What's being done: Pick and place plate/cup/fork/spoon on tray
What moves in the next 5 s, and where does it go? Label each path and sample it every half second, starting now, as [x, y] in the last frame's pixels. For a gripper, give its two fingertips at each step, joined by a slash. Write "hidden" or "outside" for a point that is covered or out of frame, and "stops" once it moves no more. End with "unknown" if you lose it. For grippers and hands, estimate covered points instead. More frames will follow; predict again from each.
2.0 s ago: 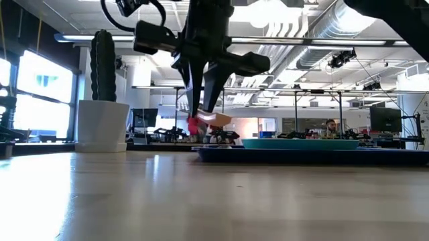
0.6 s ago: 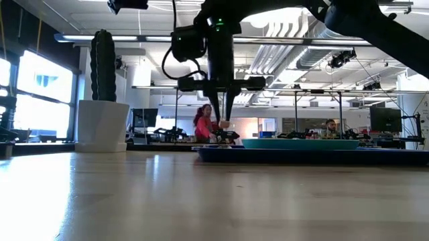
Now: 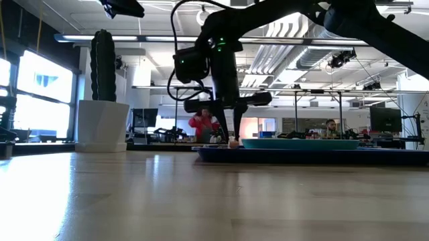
peach plastic utensil: [233, 143] [234, 144] [236, 145] [243, 146] [237, 147] hidden hidden hidden hidden hidden hidden
robot's left gripper: [145, 16]/[144, 12] [144, 16]/[144, 13] [143, 15]/[143, 12] [142, 13]/[142, 10] [140, 10]/[140, 7] [140, 11]/[139, 8] [137, 10]/[137, 7] [138, 10]/[137, 7] [138, 10]/[137, 7] [134, 15]/[134, 11] [122, 21]/[121, 16]
robot's right gripper: [230, 143]/[233, 143] [230, 143]/[233, 143] [234, 147]/[237, 147] [242, 146]/[245, 145] [233, 150]/[236, 150] [236, 153]/[239, 153] [233, 154]/[240, 152] [236, 153]/[243, 152] [232, 140]/[239, 139] [219, 117]/[226, 117] [208, 101]/[216, 102]

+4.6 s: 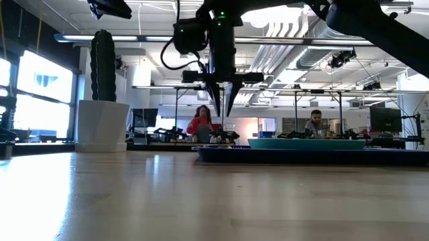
robot's left gripper: [132, 17]/[132, 13] [119, 19]/[118, 14] outside [91, 3]/outside outside outside outside outside outside outside outside
robot's right gripper: [219, 116]/[226, 116] [207, 94]/[214, 96] [204, 42]/[212, 45] [223, 7]/[229, 10] [230, 13]/[235, 16] [235, 12]/[240, 15] [236, 13]/[240, 15] [236, 15]/[239, 18] stops

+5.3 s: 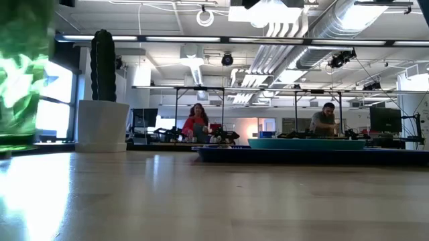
green translucent cup: [15, 70] [147, 47] [210, 37] [200, 55] [172, 83] [178, 94] [184, 96] stops
robot's left gripper: [17, 19]/[17, 19] [155, 23]/[155, 23] [193, 28]/[193, 28] [185, 46]/[185, 46] [168, 70]/[168, 70] [172, 75]/[172, 74] [179, 69]/[180, 64] [176, 65]/[177, 59] [174, 53]/[175, 46] [160, 32]/[161, 25] [150, 4]/outside
robot's right gripper: [244, 5]/[247, 8] outside outside outside [269, 3]/[274, 5] [269, 7]/[274, 8] [269, 7]/[274, 9] [269, 6]/[273, 8] [268, 6]/[273, 8] [266, 1]/[270, 4] outside

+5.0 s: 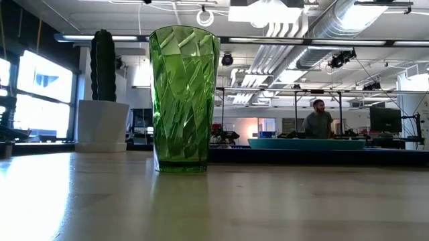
green translucent cup: [183, 96] [183, 96] [183, 96] [183, 96] [183, 96] [183, 96] [188, 90] [201, 75] [213, 60] [251, 55] [275, 63]
robot's left gripper: [150, 4]/outside outside outside outside outside outside outside outside outside outside outside
robot's right gripper: outside outside outside/[214, 2] [205, 23]/[214, 35] [201, 52]/[211, 61] [198, 63]/[210, 72] [203, 73]/[205, 74] [205, 60]/[205, 60] [229, 43]/[229, 43] [260, 37]/[260, 37] [292, 48]/[292, 48]

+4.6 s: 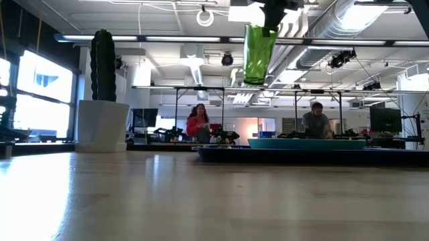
green translucent cup: [258, 54] [279, 65] [299, 75] [313, 92] [321, 107] [330, 116] [330, 124] stops
robot's left gripper: outside outside [163, 2]/[167, 2] [161, 9]/[165, 9] stops
robot's right gripper: [267, 37]/[267, 37] [297, 51]/[297, 51] [307, 55]/[307, 55] [326, 82]/[326, 82] [328, 92]/[328, 92] [334, 100]/[334, 100] [333, 108]/[333, 108] [335, 109]/[335, 109] [333, 109]/[333, 109] stops

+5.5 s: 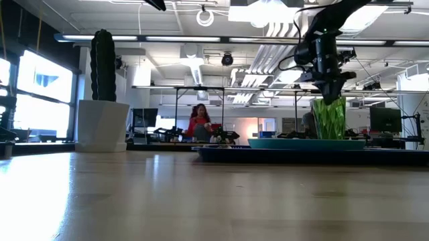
robot's left gripper: [162, 9]/[165, 10] [162, 9]/[165, 10] [172, 14]/[176, 13] [187, 30]/[191, 28] [184, 52]/[189, 49] [184, 74]/[190, 72] [185, 90]/[194, 88] [187, 117]/[197, 116] [195, 134]/[205, 133] [196, 144]/[206, 144] [192, 151]/[202, 151]
robot's right gripper: [328, 106]/[332, 106] [322, 96]/[325, 96] [304, 73]/[308, 74] [295, 63]/[299, 63] [292, 62]/[296, 62] [288, 60]/[292, 61] stops

